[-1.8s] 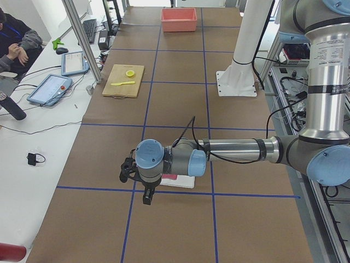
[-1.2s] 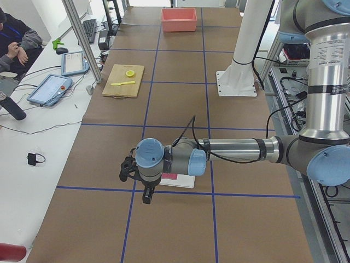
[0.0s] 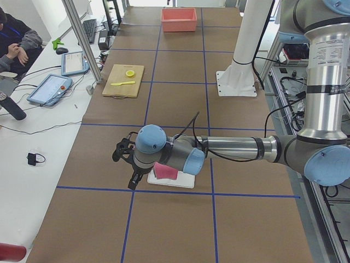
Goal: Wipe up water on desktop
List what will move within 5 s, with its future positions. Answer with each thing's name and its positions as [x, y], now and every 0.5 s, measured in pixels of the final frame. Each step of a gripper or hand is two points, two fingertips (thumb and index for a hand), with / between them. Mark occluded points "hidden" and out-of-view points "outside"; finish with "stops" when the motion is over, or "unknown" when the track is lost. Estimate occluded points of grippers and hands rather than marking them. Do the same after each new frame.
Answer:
robot's left gripper: [134, 185]/[144, 166] [129, 180]/[140, 161] [132, 175]/[140, 157] [143, 177]/[148, 158] [152, 178]/[157, 161] [155, 176]/[159, 161] [157, 174]/[160, 162] [158, 172]/[160, 164] [158, 170]/[159, 167] stops

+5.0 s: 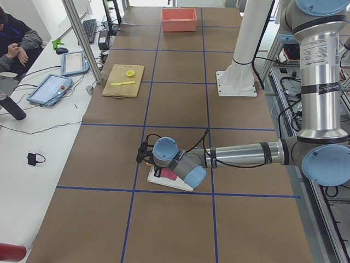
pink cloth: [167, 170] [166, 170] [163, 169] [160, 167] [152, 159] [138, 142] [132, 122] [136, 102] [145, 84] [155, 66] [159, 59]
robot's left gripper: [159, 168]/[160, 165] [159, 168]/[160, 165] [158, 166]/[158, 166] [155, 165]/[155, 164] [142, 156]/[142, 155] [129, 136]/[129, 135] [129, 113]/[129, 112] [133, 91]/[132, 91] [140, 71]/[140, 70] [152, 54]/[152, 54] [160, 44]/[160, 44]
robot's right gripper: [168, 5]/outside [168, 5]/outside [168, 5]/outside [168, 5]/outside [168, 4]/outside [166, 4]/outside [163, 13]/[160, 8] [162, 23]/[157, 18] [161, 36]/[156, 31] [164, 45]/[157, 40] [167, 54]/[160, 48]

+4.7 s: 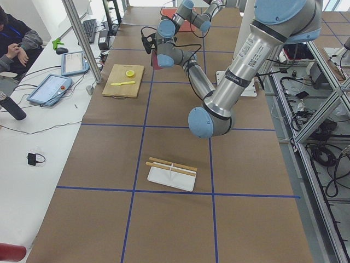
pink cloth: [158, 60] [159, 58] [160, 57] [161, 54] stops
robot's left gripper: [156, 50]/[156, 49] [160, 44]/[160, 43] [160, 46]/[159, 45] [160, 43]/[160, 43] [161, 41]/[161, 41] [162, 41]/[162, 40] [162, 41]/[162, 41] [162, 41]/[162, 41] [162, 41]/[162, 41] [162, 44]/[162, 43] [158, 58]/[156, 50]
robot's right gripper: [165, 49]/[158, 44] [169, 55]/[162, 49] [173, 57]/[165, 51] [175, 59]/[167, 54] [175, 60]/[168, 55] [172, 60]/[169, 58] [172, 59]/[169, 57] [172, 59]/[169, 57] [170, 58]/[170, 58] [170, 58]/[170, 58] [168, 56]/[168, 56]

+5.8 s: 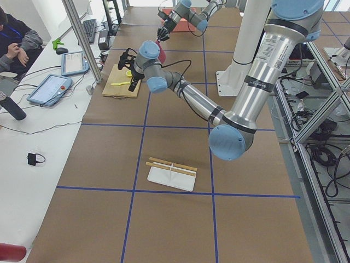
pink cloth: [159, 53] [153, 48] [157, 29] [163, 9] [163, 19] [164, 31] [164, 46] [165, 65] [164, 69] [164, 66] [163, 58]
robot's left gripper: [128, 91]/[134, 78] [104, 127]/[117, 116] [97, 180]/[111, 163] [109, 200]/[121, 179] [111, 202]/[123, 181] stops
robot's right gripper: [155, 43]/[155, 43] [150, 35]/[150, 35] [154, 18]/[154, 18] outside outside [165, 16]/[165, 16] [167, 42]/[167, 42] [165, 65]/[165, 65] [164, 72]/[164, 72] [164, 58]/[164, 58] [163, 45]/[163, 45]

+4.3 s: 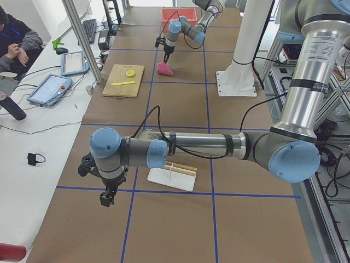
pink cloth: [164, 69] [163, 62] [163, 54] [162, 62] [160, 73] [159, 73] [161, 65] [162, 55] [164, 44] [170, 30] [176, 17]
hand on the left: [19, 44]/[21, 50] [19, 44]/[21, 50] [19, 44]/[21, 50] [19, 44]/[21, 50] [19, 44]/[21, 50] [19, 44]/[22, 51] [20, 45]/[23, 51] [20, 45]/[24, 50] [20, 45]/[25, 49] [22, 48]/[27, 52] [24, 51]/[30, 54]
robot's right gripper: [164, 65]/[164, 65] [163, 49]/[164, 49] [162, 47]/[162, 47] [165, 63]/[165, 63] [162, 73]/[162, 73] [163, 72]/[163, 72] [164, 55]/[164, 55] [165, 41]/[165, 41] [167, 34]/[167, 34] [165, 16]/[165, 16] outside

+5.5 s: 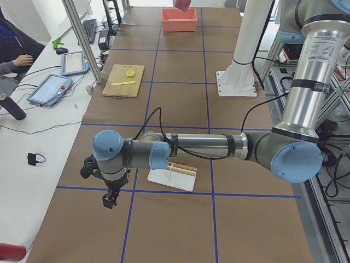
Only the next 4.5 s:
pink cloth: [183, 2] [182, 6] [182, 11] [182, 17] [182, 21] stops
robot's left gripper: [114, 204]/[125, 183] [114, 204]/[126, 183] [114, 203]/[125, 183] [114, 203]/[125, 183] [115, 204]/[126, 183] [121, 209]/[131, 188] [127, 213]/[136, 191] [135, 217]/[142, 195] stops
robot's right gripper: outside outside outside outside outside outside outside [172, 6]/[170, 2] stops

